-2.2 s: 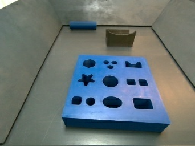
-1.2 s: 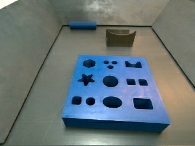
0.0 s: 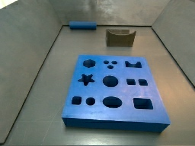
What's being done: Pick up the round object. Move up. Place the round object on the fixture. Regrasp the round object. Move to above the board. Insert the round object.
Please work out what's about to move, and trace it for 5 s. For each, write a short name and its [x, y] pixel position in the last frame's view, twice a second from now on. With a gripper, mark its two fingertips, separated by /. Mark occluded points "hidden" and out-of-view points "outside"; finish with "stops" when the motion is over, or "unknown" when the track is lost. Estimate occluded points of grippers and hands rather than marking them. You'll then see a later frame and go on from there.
blue cylinder peg: [83, 25] [83, 25] [83, 25] [83, 25] [83, 25] [83, 26] [82, 27] [83, 25] [82, 25] [82, 18] [82, 10]
gripper: [98, 4]/[86, 0] [94, 13]/[86, 7] [90, 22]/[87, 15] [86, 25]/[84, 19] [84, 30]/[85, 24] [83, 34]/[85, 28] [84, 31]/[85, 29] [84, 30]/[85, 27] [84, 30]/[85, 27] [84, 23]/[85, 20] [84, 15]/[85, 13]

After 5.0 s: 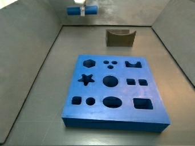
blue cylinder peg: [82, 10] [82, 4] hidden [82, 1] [96, 3] [105, 6] [118, 3] [122, 2] [123, 7] [123, 14] [122, 25]
gripper: [84, 15]/[85, 13] [83, 6]/[84, 4] outside [91, 2]/outside [101, 6]/[96, 4] [112, 9]/[105, 8] [126, 4]/[117, 5] [130, 3]/[120, 5] [130, 4]/[120, 5] [127, 16]/[118, 16] [126, 32]/[117, 31]

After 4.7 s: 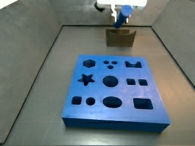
blue cylinder peg: [123, 16] [122, 30] stops
gripper: [126, 23]/[118, 23] [126, 35]/[118, 35] [131, 35]/[113, 35] [135, 22]/[115, 22] [138, 10]/[117, 10] outside outside outside outside outside outside

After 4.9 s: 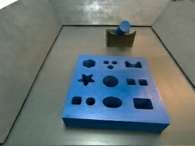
blue cylinder peg: [121, 30] [121, 30] [121, 30] [121, 30] [123, 28] [130, 19] [127, 13] [121, 8] [115, 3] [107, 6] [99, 8]
gripper: outside outside [138, 6]/[116, 5] [135, 22]/[115, 23] [128, 30]/[119, 31] [136, 19]/[126, 20] [144, 1]/[132, 3] outside outside outside outside

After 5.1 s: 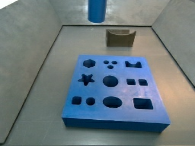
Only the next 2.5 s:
blue cylinder peg: [97, 9] [105, 20] [112, 32] [116, 47] [112, 57] [109, 65]
gripper: outside outside [125, 18]/[106, 17] [128, 43]/[110, 43] [122, 48]/[105, 47] [117, 64]/[102, 63]

